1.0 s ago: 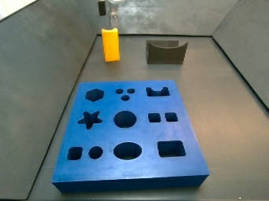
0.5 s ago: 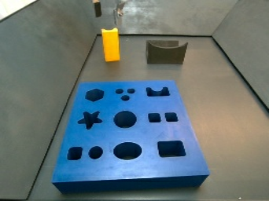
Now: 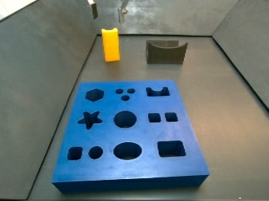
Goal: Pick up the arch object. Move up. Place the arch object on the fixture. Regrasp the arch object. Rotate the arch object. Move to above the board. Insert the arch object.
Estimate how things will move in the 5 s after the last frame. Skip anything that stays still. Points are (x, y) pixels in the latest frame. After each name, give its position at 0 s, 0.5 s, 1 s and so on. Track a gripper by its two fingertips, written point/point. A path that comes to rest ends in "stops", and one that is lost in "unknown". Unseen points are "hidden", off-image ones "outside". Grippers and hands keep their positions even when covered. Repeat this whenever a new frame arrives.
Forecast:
yellow arch block: (111, 45) (111, 45) (111, 45) (111, 45) (110, 45) (114, 36) (119, 23) (121, 10) (122, 2) hidden hidden
gripper: (122, 23)/(98, 19) (123, 21)/(96, 21) (123, 26)/(96, 27) (123, 38)/(97, 38) (118, 45)/(103, 45) (122, 36)/(110, 37) (126, 22)/(114, 23) (128, 6)/(115, 7) outside outside outside

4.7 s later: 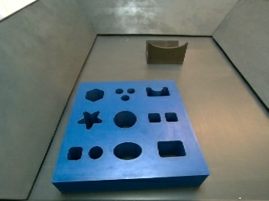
yellow arch block: hidden hidden hidden hidden (156, 9) (155, 22) (162, 38) (169, 54) (166, 62) (163, 67) (161, 71)
gripper: outside outside outside outside outside (167, 17)/(145, 18) (174, 38)/(153, 38) (181, 57)/(162, 57) (175, 65)/(156, 64) (175, 70)/(157, 70) (171, 70)/(154, 70)

